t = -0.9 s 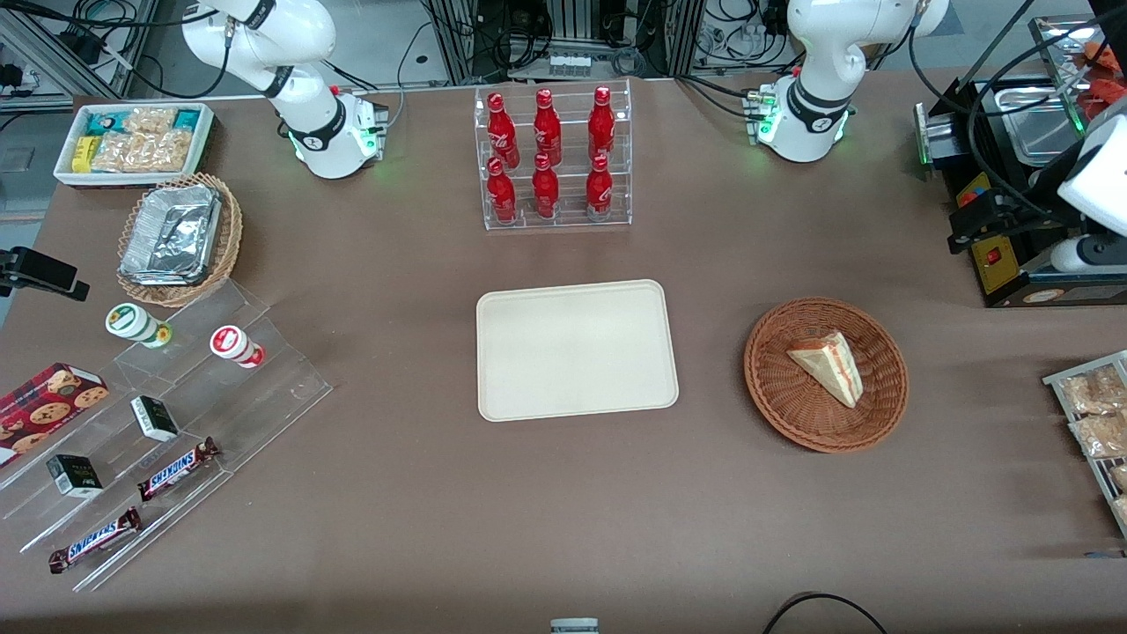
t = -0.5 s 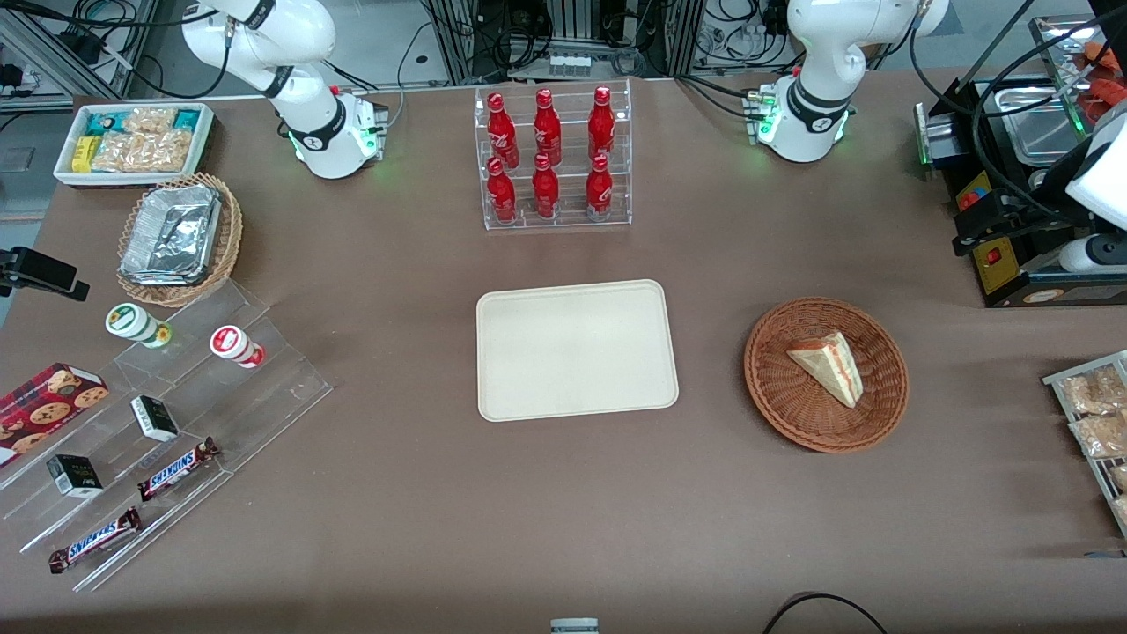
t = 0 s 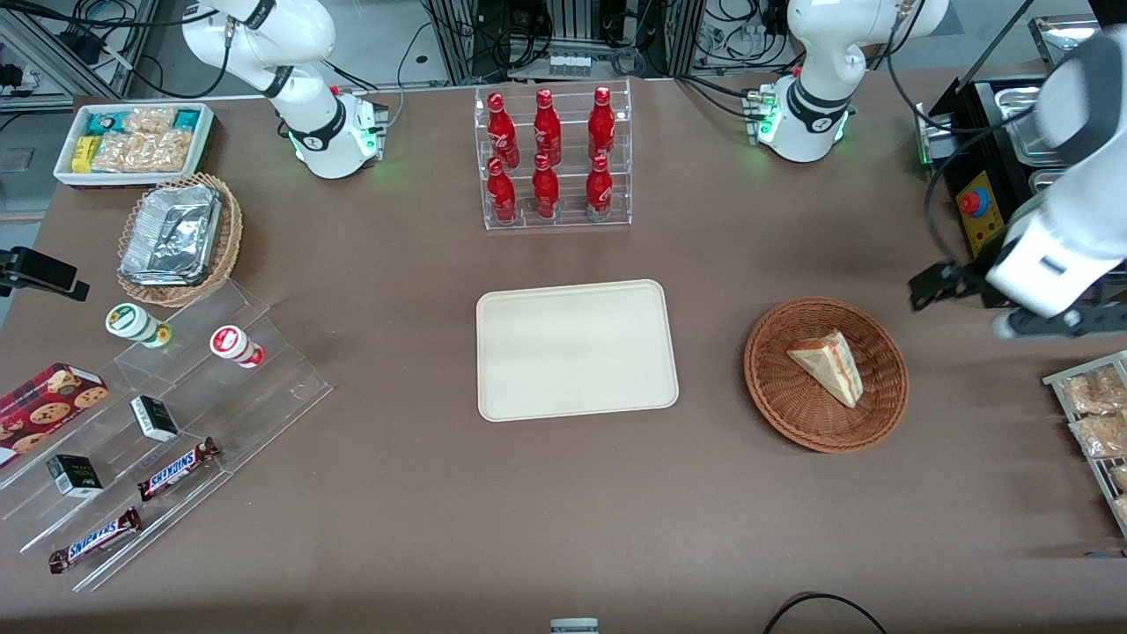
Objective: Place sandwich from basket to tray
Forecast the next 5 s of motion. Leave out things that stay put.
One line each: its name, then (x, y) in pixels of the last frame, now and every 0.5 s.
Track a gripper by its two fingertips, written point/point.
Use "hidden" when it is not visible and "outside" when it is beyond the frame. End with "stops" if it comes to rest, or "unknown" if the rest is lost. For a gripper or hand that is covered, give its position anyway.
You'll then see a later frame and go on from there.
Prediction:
wedge sandwich: (829, 366) (829, 366) (829, 366) (829, 366) (825, 359) (806, 351) (639, 357) (565, 352) stops
gripper: (916, 304)/(983, 299) (842, 352)/(882, 323) (827, 352)/(858, 320) (812, 367)/(842, 336) (826, 363)/(841, 350) (795, 325)/(806, 319) (625, 325)/(636, 322) (560, 332)/(570, 331) (553, 333)/(569, 332) (550, 323)/(601, 315) (707, 305)/(770, 283)

